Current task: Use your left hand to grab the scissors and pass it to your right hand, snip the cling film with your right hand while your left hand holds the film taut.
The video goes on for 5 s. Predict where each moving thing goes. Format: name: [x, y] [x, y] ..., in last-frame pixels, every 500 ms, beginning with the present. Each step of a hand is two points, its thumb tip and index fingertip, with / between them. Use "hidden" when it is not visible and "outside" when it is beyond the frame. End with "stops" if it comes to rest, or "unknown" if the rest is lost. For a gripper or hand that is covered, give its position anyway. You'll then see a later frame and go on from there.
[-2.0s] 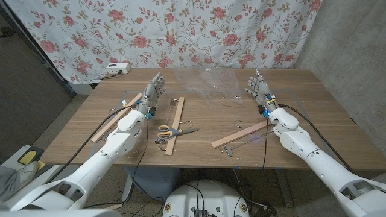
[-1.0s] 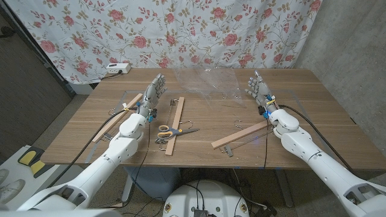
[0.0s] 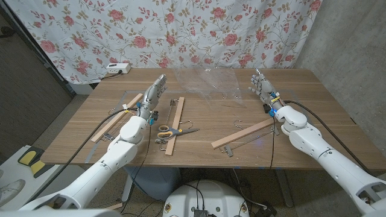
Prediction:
left robot hand: [163, 75]/[165, 76] [165, 74]/[165, 72] [168, 74]/[166, 69] [171, 75]/[165, 68] [173, 75]/[166, 66] [177, 76]/[167, 65] [179, 78]/[168, 64] [180, 80]/[168, 64] [181, 83]/[169, 66] [183, 87]/[173, 69] [183, 92]/[176, 71]
right robot hand: [257, 69]/[253, 75] [258, 68]/[254, 75] [260, 68]/[257, 75] [262, 67]/[259, 75] [264, 67]/[261, 74] [266, 66]/[263, 74] [266, 65]/[264, 72] [266, 64]/[264, 71] stops

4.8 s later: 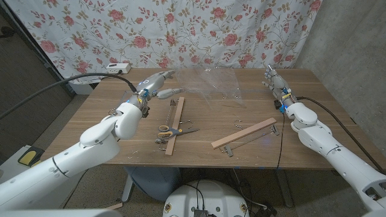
left robot hand: [183, 90]/[175, 71] [183, 94]/[177, 72] [184, 97]/[180, 75] [185, 100]/[183, 78] [184, 103]/[185, 81] [184, 106]/[187, 84] [184, 110]/[190, 87] [184, 113]/[191, 90] [185, 115]/[192, 92] [186, 118]/[193, 94] [186, 120]/[193, 97]

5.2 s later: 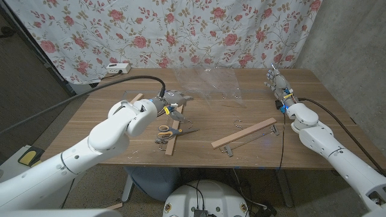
left robot hand: [186, 121]/[193, 98] [185, 122]/[194, 101] [185, 124]/[193, 103] [184, 125]/[191, 105] [183, 127]/[190, 107] [182, 128]/[188, 107] [180, 131]/[186, 109] [180, 132]/[186, 110] [180, 133]/[187, 113] [180, 135]/[187, 115] [180, 136]/[188, 118]

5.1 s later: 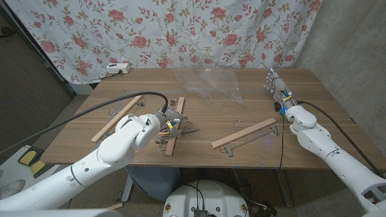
left robot hand: [180, 136]/[188, 118] [180, 137]/[188, 119] [180, 138]/[189, 121] [180, 139]/[191, 123] [181, 140]/[192, 124] [181, 140]/[192, 125] [181, 140]/[192, 125] [180, 140]/[192, 126] [180, 140]/[190, 129] stops

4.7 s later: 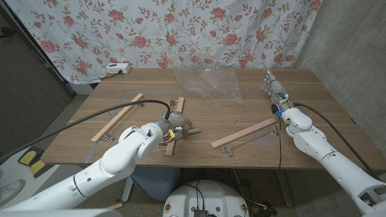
grey and yellow scissors: [177, 134] [176, 133] [174, 128] [173, 122] [174, 117] [176, 112] [178, 107] [181, 102] [187, 94] [191, 87] [195, 81]
left robot hand: [181, 137]/[189, 130] [182, 135]/[189, 127] [180, 128]/[186, 120] [179, 122]/[183, 114] [180, 117]/[183, 108] [181, 112]/[184, 103] [183, 107]/[186, 99] [184, 103]/[189, 95] [191, 94]/[195, 85] [195, 87]/[197, 76] [198, 81]/[200, 69]

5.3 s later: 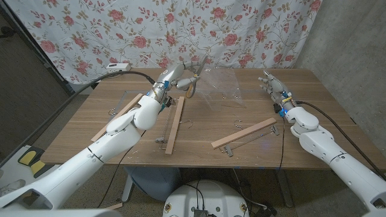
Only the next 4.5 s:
grey and yellow scissors: [195, 79] [196, 77] [197, 75] [198, 72] [200, 70] [203, 69] [207, 68] [209, 67] [210, 66] [211, 65]
left robot hand: [200, 78]/[200, 67] [200, 75]/[201, 64] [201, 73]/[201, 61] [202, 71]/[203, 59] [204, 69]/[205, 56] [207, 67]/[209, 54] [211, 66]/[213, 52] [214, 65]/[215, 51] [215, 64]/[217, 50] [217, 63]/[219, 49]
right robot hand: [264, 71]/[259, 78] [259, 74]/[253, 79] [256, 73]/[250, 78] [252, 75]/[249, 79] [246, 77]/[249, 81] [243, 80]/[247, 83] [240, 80]/[243, 84] [237, 81]/[240, 85] [234, 81]/[238, 85] [232, 82]/[236, 86]

